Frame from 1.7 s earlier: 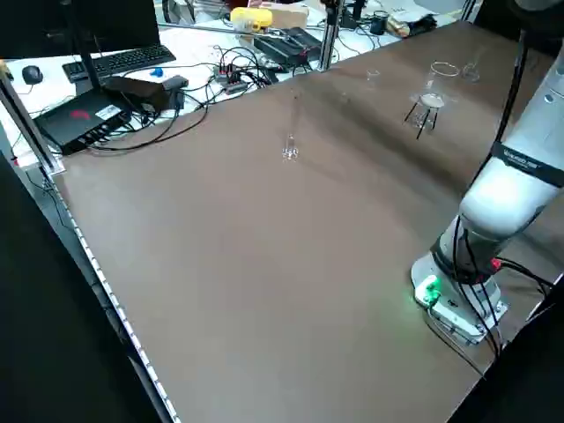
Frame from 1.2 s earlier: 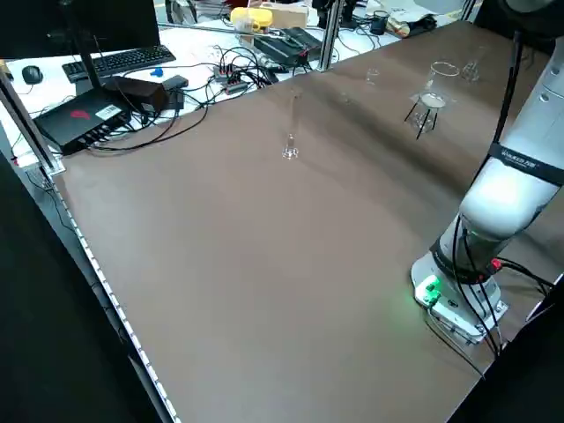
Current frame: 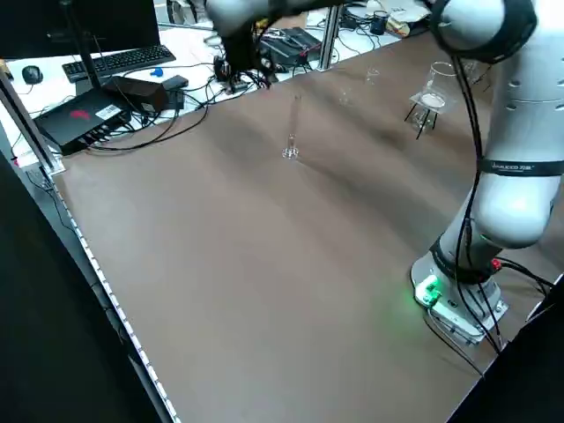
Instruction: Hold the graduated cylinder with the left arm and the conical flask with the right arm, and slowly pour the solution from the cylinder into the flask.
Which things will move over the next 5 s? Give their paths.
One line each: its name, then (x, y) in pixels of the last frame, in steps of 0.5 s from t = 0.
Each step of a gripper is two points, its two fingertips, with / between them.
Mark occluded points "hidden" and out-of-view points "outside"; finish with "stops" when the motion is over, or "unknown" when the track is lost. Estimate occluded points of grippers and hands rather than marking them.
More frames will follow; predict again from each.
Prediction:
clear glass graduated cylinder: (293, 124) (293, 124) (293, 124) (293, 124) (293, 124) (293, 124) (293, 124) (293, 124) (293, 124) (293, 124) (298, 107)
robot's left gripper: (268, 86)/(236, 90) (250, 137)/(224, 134) (254, 133)/(230, 125) (267, 130)/(246, 116) (285, 135)/(266, 122) (291, 132)/(273, 119) (299, 128)/(282, 114) (305, 125)/(290, 112) (302, 123)/(292, 115) (300, 121)/(294, 116) (303, 112)/(297, 107)
robot's right gripper: outside outside (499, 11)/(515, 11) (495, 17)/(512, 17) (487, 26)/(504, 26) (480, 34)/(497, 38) (486, 36)/(503, 42) (486, 43)/(502, 50) (483, 43)/(499, 50) (481, 42)/(497, 50) (474, 49)/(491, 57)

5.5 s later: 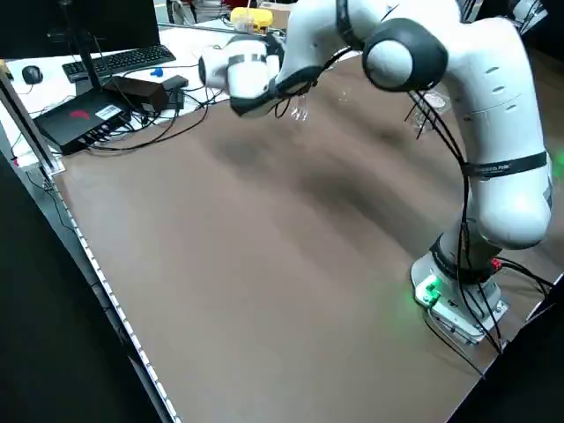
clear glass graduated cylinder: (304, 84) (333, 76) (362, 68) (390, 60) (398, 66) (405, 69) (409, 69) (411, 69) stops
clear glass conical flask: hidden hidden hidden (473, 67) (473, 67) (473, 67) (473, 67) (474, 66) (475, 59) (477, 49) (478, 39)
robot's left gripper: (317, 79)/(312, 73) (346, 61)/(340, 55) (379, 53)/(372, 49) (407, 54)/(399, 51) (415, 62)/(408, 59) (421, 67)/(414, 63) (417, 70)/(410, 65) (420, 69)/(413, 63) (418, 70)/(412, 64) (418, 74)/(412, 68) (421, 74)/(415, 68)
robot's right gripper: (474, 48)/(491, 56) (475, 49)/(492, 57) (475, 52)/(491, 59) (477, 52)/(491, 58) (478, 49)/(490, 56) (479, 48)/(491, 54) (480, 49)/(489, 54) (481, 50)/(487, 54) (479, 45)/(485, 48) (477, 34)/(484, 38) (480, 22)/(488, 24)

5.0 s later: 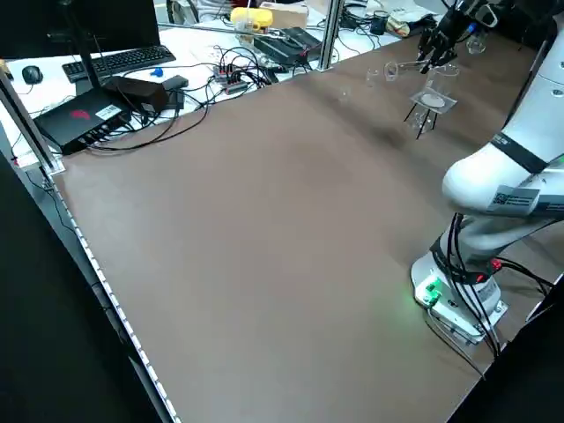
clear glass graduated cylinder: (414, 67) (415, 65) (415, 63) (417, 61) (419, 58) (406, 57) (394, 56) (364, 64) (335, 78) (315, 107) (308, 119)
clear glass conical flask: (478, 39) (480, 31) (482, 24) (481, 23) (480, 22) (480, 20) (479, 17) hidden hidden hidden hidden
robot's left gripper: (421, 74)/(415, 68) (421, 72)/(415, 65) (421, 71)/(415, 64) (424, 68)/(418, 62) (425, 66)/(419, 59) (425, 63)/(418, 58) (413, 48)/(405, 46) (380, 40)/(373, 37) (340, 73)/(335, 69) (320, 106)/(315, 101) (315, 120)/(309, 115)
robot's right gripper: (480, 22)/(488, 24) (486, 9)/(494, 11) (480, 6)/(489, 7) (475, 7)/(485, 8) (472, 5)/(481, 5) (470, 6)/(480, 5) (469, 4)/(479, 3) (472, 8)/(482, 7) (472, 14)/(483, 14) (475, 16)/(486, 17) (466, 28)/(476, 31)

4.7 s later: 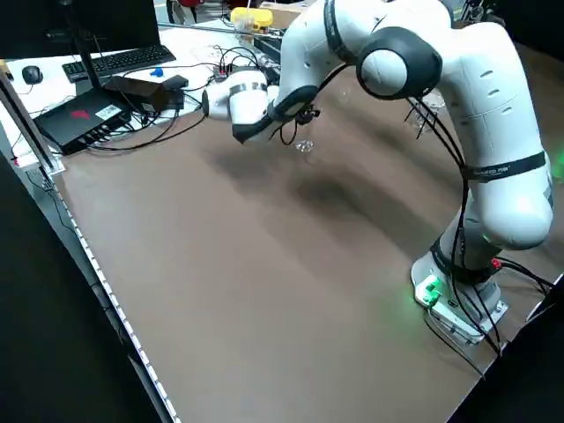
clear glass graduated cylinder: (308, 116) (308, 121) (308, 125) stops
robot's left gripper: (317, 113)/(311, 108) (315, 120)/(309, 115) (314, 121)/(309, 116) (314, 125)/(307, 118) (315, 130)/(300, 115) (293, 137)/(278, 123) (286, 93)/(261, 92) (315, 62)/(284, 67) (337, 54)/(306, 58) (359, 18)/(335, 22) (364, 21)/(342, 25)
robot's right gripper: (474, 20)/(484, 21) (465, 30)/(474, 32) (461, 33)/(470, 37) (459, 37)/(469, 41) (457, 45)/(466, 50) (452, 48)/(461, 54) (453, 47)/(462, 52) (455, 47)/(464, 53) (456, 47)/(465, 53) (453, 45)/(462, 52) (452, 43)/(461, 49)

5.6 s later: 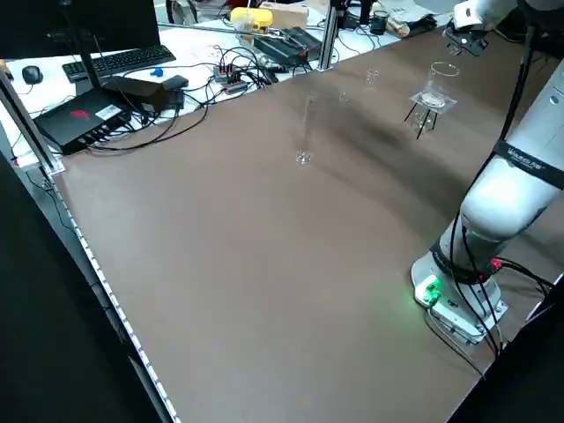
clear glass conical flask: (454, 41) (453, 43) (452, 45) (452, 46) (451, 47) (454, 46) (458, 42) (464, 38) (472, 38) (479, 37) (483, 42)
robot's left gripper: (363, 24)/(342, 29) (358, 15)/(338, 22) (363, 7)/(342, 15) (360, 8)/(339, 16) (359, 8)/(335, 16) (358, 9)/(334, 16) (358, 9)/(334, 17) (358, 10)/(334, 17) (351, 6)/(327, 13) (345, 9)/(321, 17) (343, 11)/(319, 19)
robot's right gripper: (452, 43)/(461, 50) (452, 45)/(461, 52) (454, 45)/(462, 51) (453, 48)/(462, 54) (453, 47)/(462, 54) (451, 46)/(459, 53) (449, 46)/(458, 52) (451, 29)/(459, 35) outside (474, 3)/(483, 5) (489, 29)/(497, 31)

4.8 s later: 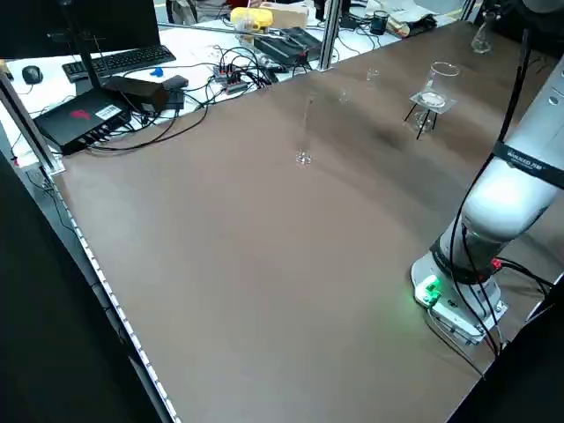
clear glass conical flask: (484, 36) (483, 51) (481, 66) stops
robot's right gripper: (484, 20)/(492, 22) (488, 48)/(496, 51) (486, 54)/(494, 56) (483, 48)/(498, 53) (485, 31)/(505, 32) (490, 8)/(508, 3) outside outside outside outside outside

